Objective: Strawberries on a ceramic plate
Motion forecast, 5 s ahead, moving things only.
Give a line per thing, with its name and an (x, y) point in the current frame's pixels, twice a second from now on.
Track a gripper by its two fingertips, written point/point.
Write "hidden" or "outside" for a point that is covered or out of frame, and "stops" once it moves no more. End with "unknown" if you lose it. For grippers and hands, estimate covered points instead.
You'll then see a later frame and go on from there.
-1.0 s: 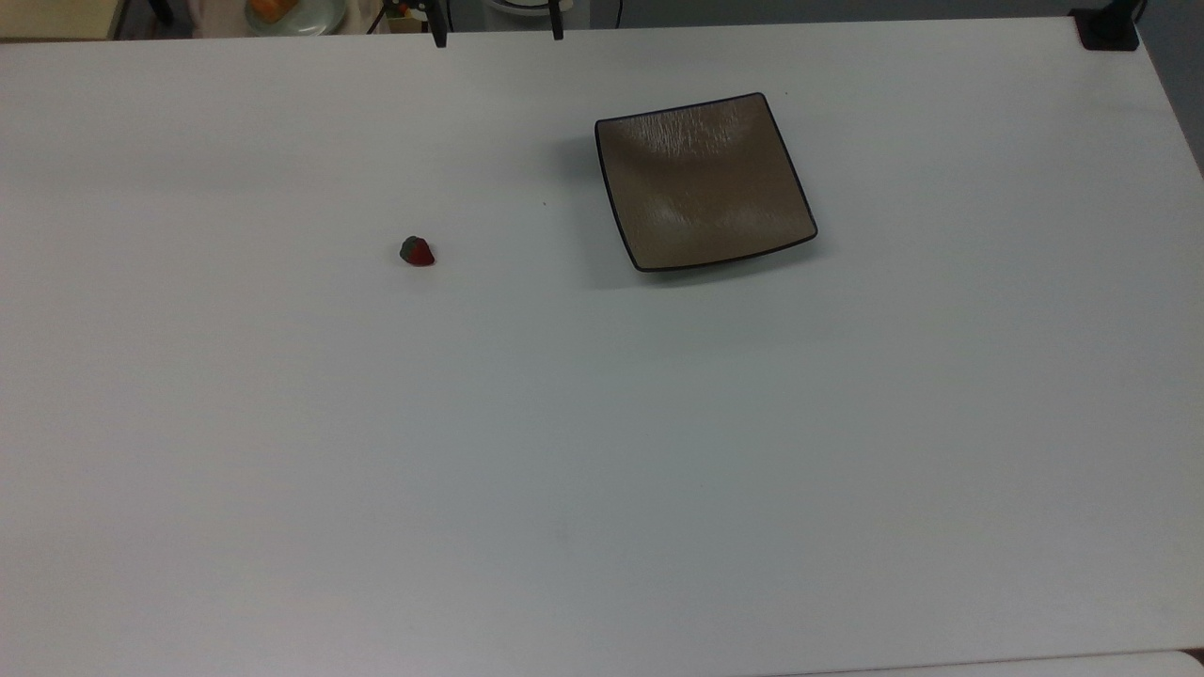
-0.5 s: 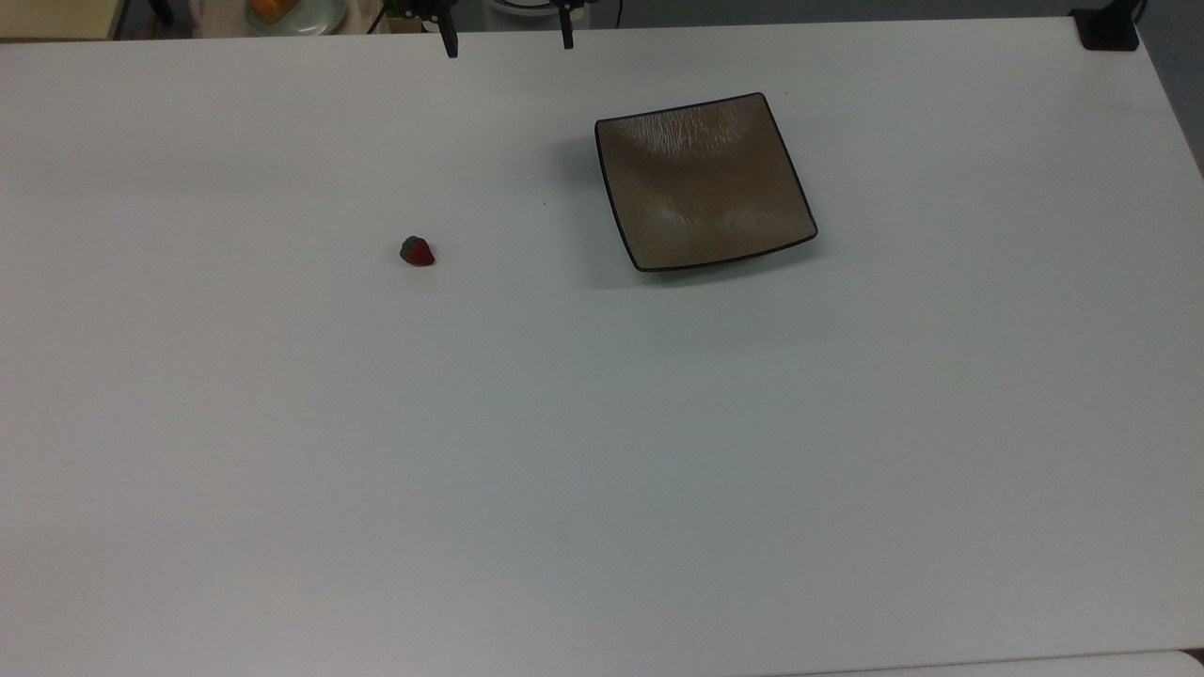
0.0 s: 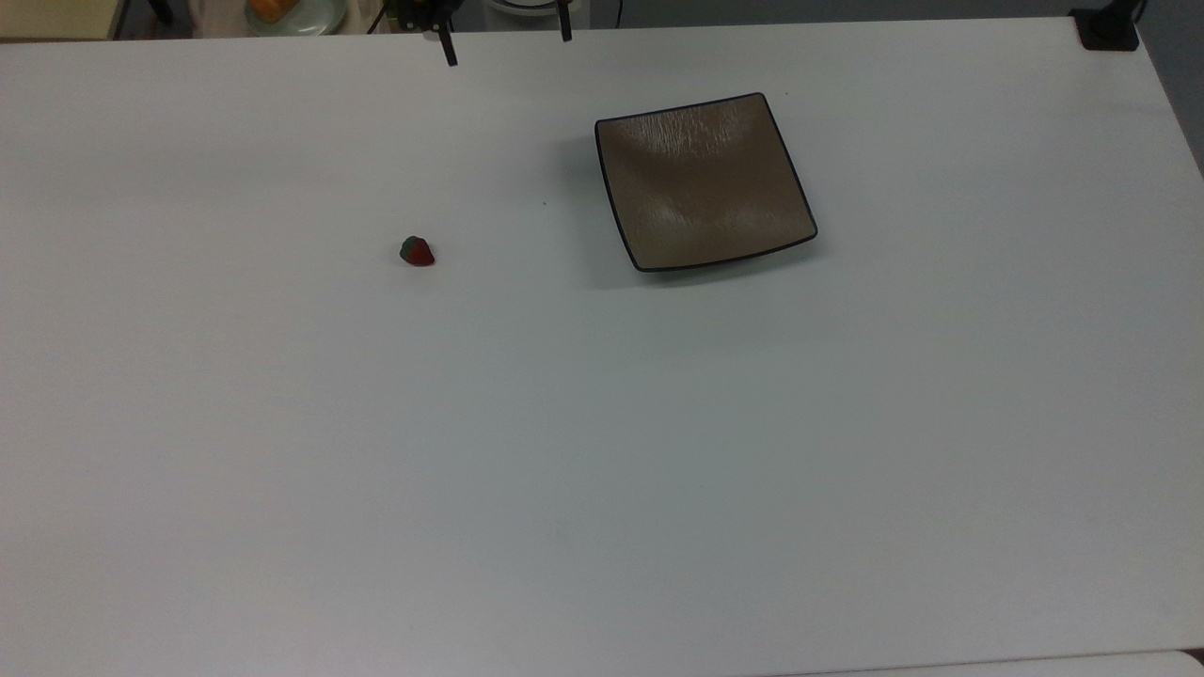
gripper: (454, 61)/(556, 39) (420, 79)/(508, 31) (408, 76)/(497, 29) (381, 100)/(468, 57) (376, 186)/(459, 146) (377, 237)/(453, 200) (383, 257)/(447, 225) (395, 269)/(442, 244) (401, 269)/(443, 247) (408, 266)/(431, 254) (406, 264)/(429, 252)

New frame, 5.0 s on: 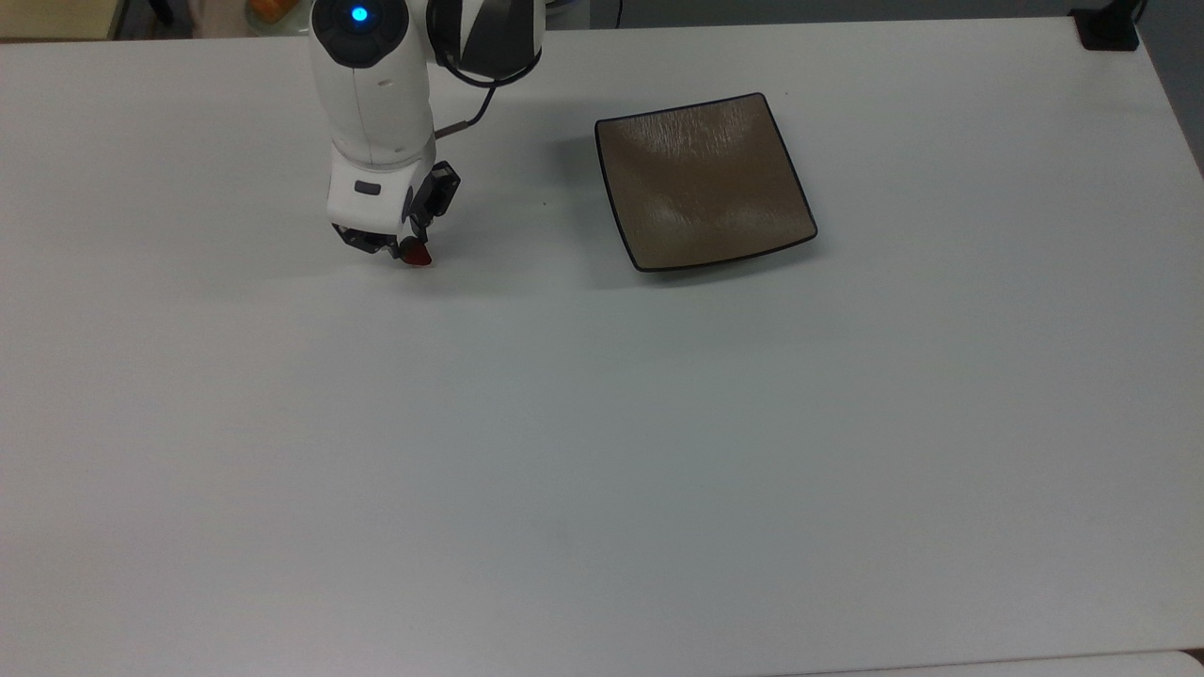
red strawberry: (414, 252) (396, 173) (432, 73) (527, 36) (622, 45) (650, 104) (679, 169) (690, 191) stops
gripper: (406, 265)/(430, 253) (381, 187)/(407, 175) (413, 78)/(441, 62) (500, 38)/(528, 23) (602, 49)/(629, 34) (637, 110)/(661, 96) (669, 180)/(692, 167) (686, 209)/(709, 196) (668, 211)/(742, 185) (611, 121)/(705, 116) (461, 33)/(562, 43)

